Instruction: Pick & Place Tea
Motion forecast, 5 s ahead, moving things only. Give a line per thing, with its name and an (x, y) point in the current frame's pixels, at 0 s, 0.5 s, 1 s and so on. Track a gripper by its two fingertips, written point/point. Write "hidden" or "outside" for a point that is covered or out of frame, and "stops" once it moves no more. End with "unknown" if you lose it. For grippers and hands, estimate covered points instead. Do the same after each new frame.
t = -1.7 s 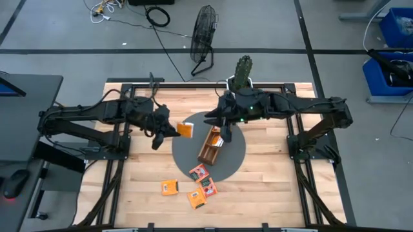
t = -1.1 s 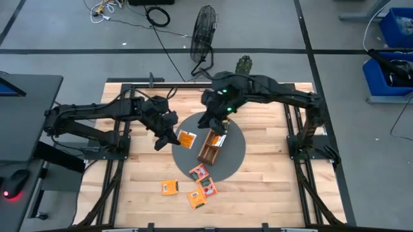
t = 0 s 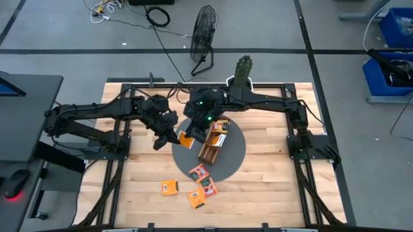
orange tea bag with white edge: (185, 139) (185, 137) (186, 135) (202, 119) (215, 126) hidden hidden hidden hidden hidden hidden
robot's left gripper: (179, 143)/(179, 143) (178, 144)/(178, 144) (179, 140)/(179, 141) (180, 122)/(180, 124) (173, 106)/(173, 107) (149, 97)/(149, 98) (152, 111)/(152, 112) (155, 116)/(155, 116) stops
robot's right gripper: (185, 137)/(186, 133) (184, 138)/(184, 136) (185, 135)/(185, 135) (200, 116)/(200, 116) (209, 115)/(209, 115) (216, 128)/(216, 128) (216, 133)/(216, 133) (217, 134)/(217, 134) (217, 136)/(217, 136) (216, 136)/(218, 137) (210, 135)/(216, 136)

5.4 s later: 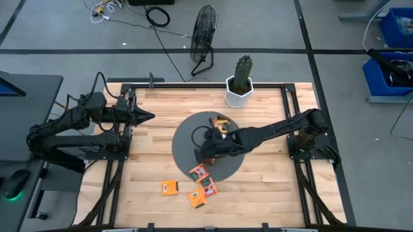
red tea bag: (208, 187) (208, 187) (208, 187) (208, 187) (208, 187) (208, 188) (209, 191) (209, 191) (208, 189) (203, 186) (201, 181)
robot's right gripper: (200, 151)/(205, 149) (206, 185)/(210, 183) (218, 195)/(221, 196) (214, 180)/(218, 179) (212, 181)/(216, 179) (215, 189)/(220, 188) (213, 195)/(218, 195) (216, 196)/(220, 196) (213, 196)/(218, 196) (211, 187)/(213, 187) (207, 183)/(207, 183)

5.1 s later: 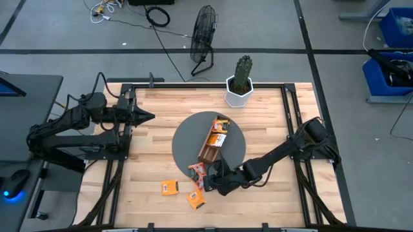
red tea bag: (200, 180) (195, 155) (184, 119) (178, 99) (174, 99) (171, 102) (169, 105) (171, 125) (174, 133) stops
robot's left gripper: (156, 116)/(155, 116) (156, 110)/(156, 111) (159, 108)/(158, 115) (170, 110)/(167, 117) (174, 103)/(171, 109) (173, 101)/(171, 105) (173, 109)/(172, 110) (172, 131)/(171, 131) (173, 139)/(173, 139) stops
robot's right gripper: (206, 182)/(206, 182) (202, 160)/(202, 160) (196, 124)/(196, 124) (186, 104)/(186, 104) (185, 104)/(185, 104) (184, 102)/(184, 102) (183, 107)/(183, 106) (184, 112)/(188, 109) (181, 117)/(184, 114) (175, 131)/(177, 128) (174, 131)/(175, 131)

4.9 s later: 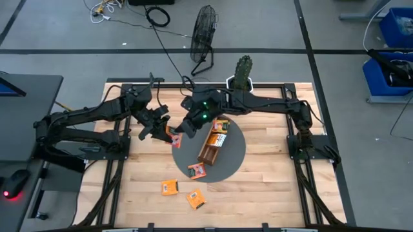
red tea bag: (174, 137) (176, 133) (192, 131) (200, 138) (206, 149) (208, 151) (207, 151) (207, 151) (208, 153) stops
robot's left gripper: (173, 141)/(172, 141) (174, 137)/(173, 138) (173, 120)/(172, 122) (164, 103)/(164, 105) (152, 92)/(153, 94) (151, 91)/(151, 94) (151, 91)/(151, 93) (150, 90)/(151, 92) (151, 90)/(151, 92) (152, 92)/(152, 94) (156, 114)/(156, 116)
robot's right gripper: (175, 132)/(176, 131) (178, 128)/(178, 128) (193, 128)/(193, 128) (210, 135)/(210, 135) (217, 152)/(217, 152) (215, 151)/(215, 151) (215, 148)/(215, 148) (214, 152)/(214, 152) (212, 154)/(214, 154) (215, 156)/(219, 156) (218, 156)/(222, 154)

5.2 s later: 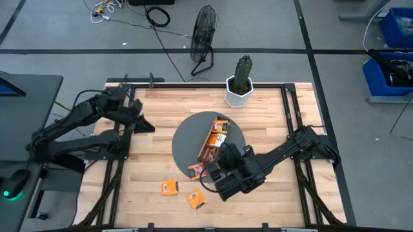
orange tea bag: (170, 187) (170, 187) (170, 187) (170, 187) (170, 187) (170, 187) (172, 186) (178, 183) (186, 183) (194, 184) (198, 179)
robot's left gripper: (155, 128)/(155, 130) (160, 150)/(160, 152) (178, 151)/(179, 157) (164, 169)/(168, 174) (153, 188)/(158, 191) (158, 189)/(162, 191) (165, 188)/(169, 189) (170, 185)/(171, 185) (177, 185)/(177, 185) (187, 186)/(187, 186) (192, 180)/(192, 180)
robot's right gripper: (219, 156)/(223, 153) (222, 154)/(226, 151) (228, 146)/(232, 142) (229, 144)/(233, 140) (229, 144)/(233, 141) (230, 147)/(233, 144) (230, 147)/(233, 143) (229, 144)/(232, 140) (229, 144)/(232, 140) (223, 147)/(226, 143) (217, 157)/(217, 152)

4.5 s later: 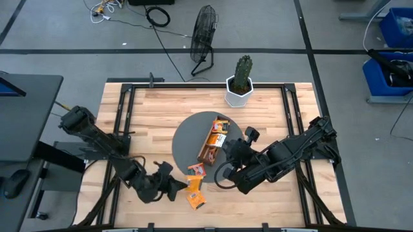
orange tea bag: (194, 184) (198, 179) (200, 175) (201, 172) (201, 171) (204, 168) (209, 162) (206, 150) (200, 126) (205, 139) (208, 142)
robot's left gripper: (187, 186)/(187, 186) (192, 180)/(192, 180) (195, 177)/(195, 177) (196, 175)/(196, 175) (196, 175)/(196, 175) (198, 170)/(198, 171) (198, 167)/(198, 168) (185, 162)/(185, 163) (153, 137)/(153, 138) (134, 125)/(134, 126) (132, 124)/(132, 125)
robot's right gripper: (223, 147)/(226, 143) (217, 157)/(217, 152) (213, 171)/(210, 165) (213, 176)/(207, 168) (208, 172)/(204, 167) (206, 166)/(206, 166) (216, 160)/(216, 160) (216, 146)/(216, 146) (208, 125)/(208, 125) (207, 137)/(207, 137) (210, 147)/(210, 147)

